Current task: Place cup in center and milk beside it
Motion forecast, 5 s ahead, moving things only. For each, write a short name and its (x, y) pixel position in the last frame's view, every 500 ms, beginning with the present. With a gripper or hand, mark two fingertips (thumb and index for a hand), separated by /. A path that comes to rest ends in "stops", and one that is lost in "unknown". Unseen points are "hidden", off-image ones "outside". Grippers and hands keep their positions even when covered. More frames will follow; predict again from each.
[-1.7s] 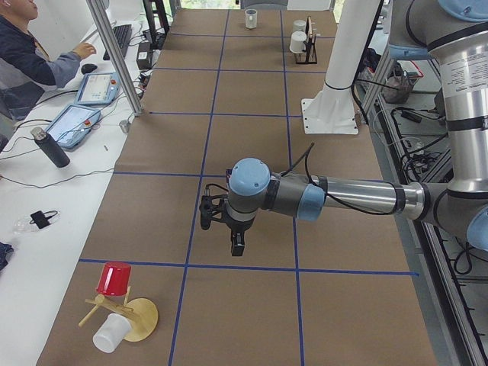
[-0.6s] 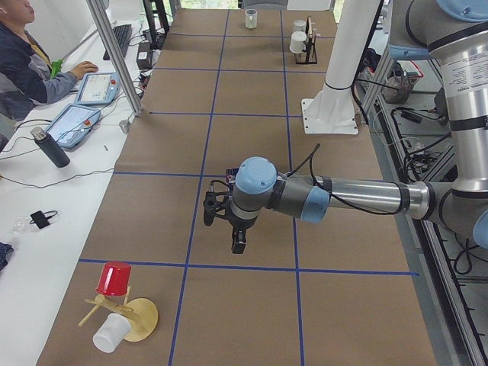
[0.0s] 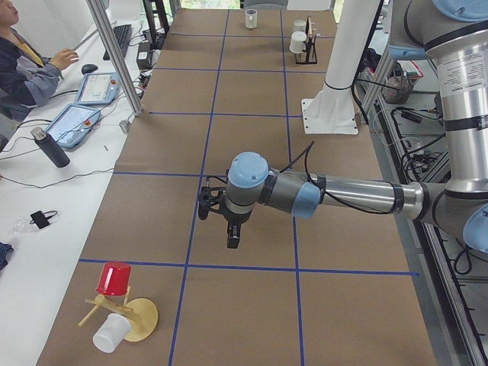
white mug: (251, 19) (251, 19) (251, 19) (251, 19) (251, 19) (251, 19) (251, 19) (249, 19) (247, 18) (237, 19) (229, 38)
hand on the left: (72, 51)/(78, 55) (62, 50)/(68, 54) (53, 49)/(59, 53) (54, 46)/(60, 51) (53, 42)/(60, 46) (48, 37)/(57, 38) (43, 31)/(54, 30) (42, 28)/(51, 27) (41, 25)/(49, 24) (42, 27)/(48, 27) (43, 29)/(49, 30)
hand on the right: outside outside (55, 44)/(59, 51) (56, 37)/(61, 44) (69, 29)/(75, 36) (108, 19)/(114, 22) (143, 10)/(149, 11) (104, 22)/(108, 26) (65, 34)/(67, 41) (53, 40)/(54, 49) (54, 42)/(55, 51)
robot's right gripper: (241, 10)/(241, 4) (244, 8)/(243, 2) (244, 8)/(243, 3) (251, 12)/(251, 7) (254, 14)/(254, 8) (251, 14)/(251, 9) (252, 15)/(252, 10) (251, 16)/(252, 11) (249, 16)/(249, 15) (238, 13)/(237, 13) (220, 34)/(220, 34)

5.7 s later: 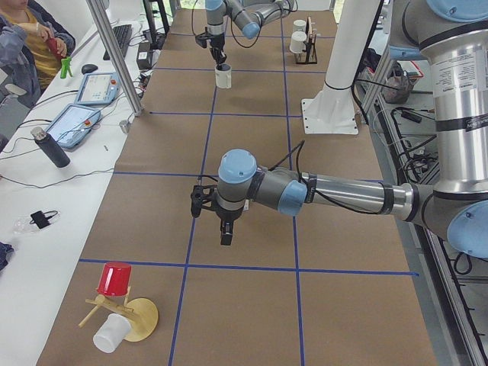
white mug: (223, 76) (221, 93) (219, 101) (217, 104) stops
red bottle: (53, 47) (52, 45) (50, 44) (48, 34) (40, 19) (33, 7) hidden hidden hidden hidden hidden
hand on the left: (46, 32)/(52, 33) (44, 29)/(50, 30) (36, 26)/(44, 24) (20, 34)/(28, 33) (11, 37)/(19, 35) (4, 35)/(11, 33) (3, 35)/(9, 32) (3, 34)/(8, 31) (3, 34)/(8, 30) (4, 34)/(10, 30) (11, 36)/(18, 33)
hand on the right: (58, 43)/(59, 52) (58, 43)/(59, 52) (56, 43)/(58, 52) (48, 26)/(51, 35) (42, 12)/(41, 18) (40, 4)/(31, 6) outside outside outside outside outside
robot's left gripper: (224, 242)/(225, 216) (221, 241)/(222, 216) (220, 241)/(222, 216) (220, 241)/(222, 216) (219, 240)/(220, 215) (210, 215)/(210, 192) (227, 185)/(223, 164) (238, 188)/(234, 169) stops
robot's right gripper: (219, 71)/(219, 71) (217, 87)/(217, 87) (213, 95)/(213, 95) (213, 98)/(212, 97) (214, 99)/(210, 95) (207, 82)/(199, 75) (211, 65)/(205, 58) (214, 62)/(208, 55) stops

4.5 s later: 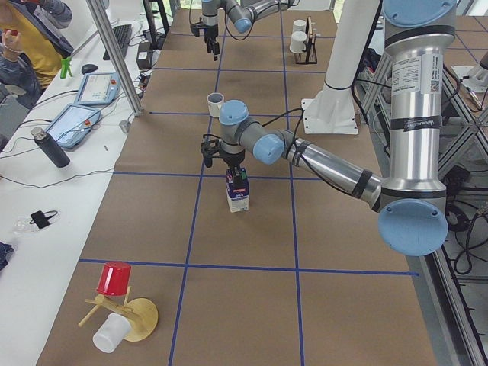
blue and white milk carton: (237, 191) (237, 191) (237, 191) (232, 178) (219, 150) (211, 132) (205, 118) (200, 106) stops
red bottle: hidden hidden hidden (55, 38) (54, 37) (53, 37) (52, 36) (51, 33) (44, 23) (38, 12) (32, 2)
hand on the left: (4, 34)/(10, 30) (12, 36)/(19, 33) (20, 38)/(28, 35) (24, 38)/(33, 36) (22, 38)/(32, 35) (22, 37)/(32, 34) (22, 37)/(32, 34) (21, 37)/(31, 34) (18, 37)/(27, 34) (16, 37)/(24, 33) (14, 37)/(21, 33)
hand on the right: outside outside outside (56, 30)/(57, 38) (54, 30)/(55, 38) (53, 29)/(55, 37) (53, 28)/(54, 36) (52, 25)/(53, 33) (49, 17)/(46, 23) (45, 9)/(40, 13) (42, 2)/(34, 3)
robot's left gripper: (235, 187)/(231, 168) (236, 189)/(232, 170) (238, 192)/(234, 174) (237, 189)/(234, 177) (223, 158)/(222, 148) (197, 111)/(199, 103) (194, 100)/(197, 92) (198, 101)/(201, 94) (195, 99)/(200, 87) (204, 115)/(209, 101) (206, 170)/(215, 152)
robot's right gripper: (215, 61)/(209, 54) (215, 62)/(209, 55) (215, 62)/(210, 55) (216, 62)/(210, 55) (219, 56)/(213, 49) (227, 40)/(223, 33) (230, 34)/(227, 27) (230, 34)/(227, 26) (230, 34)/(227, 26) (229, 29)/(227, 22) (229, 15)/(229, 9)

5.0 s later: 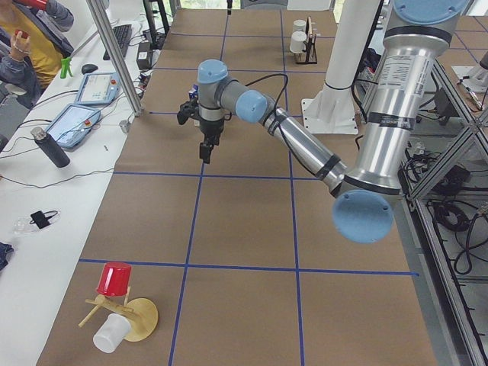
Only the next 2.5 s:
red bottle: (32, 2) hidden hidden hidden (38, 10) (48, 27)
hand on the left: (14, 37)/(21, 33) (12, 37)/(19, 33) (10, 38)/(17, 33) (11, 36)/(19, 31) (13, 33)/(21, 28) (27, 24)/(36, 20)
hand on the right: (42, 2)/(34, 3) outside outside outside (37, 2)/(38, 8) (47, 18)/(50, 26)
robot's left gripper: (207, 165)/(216, 148) (204, 197)/(213, 175) (205, 203)/(213, 181) (204, 201)/(210, 179) stops
robot's right gripper: (229, 16)/(229, 10) (233, 10)/(234, 5) (237, 11)/(237, 6) (238, 13)/(239, 8) stops

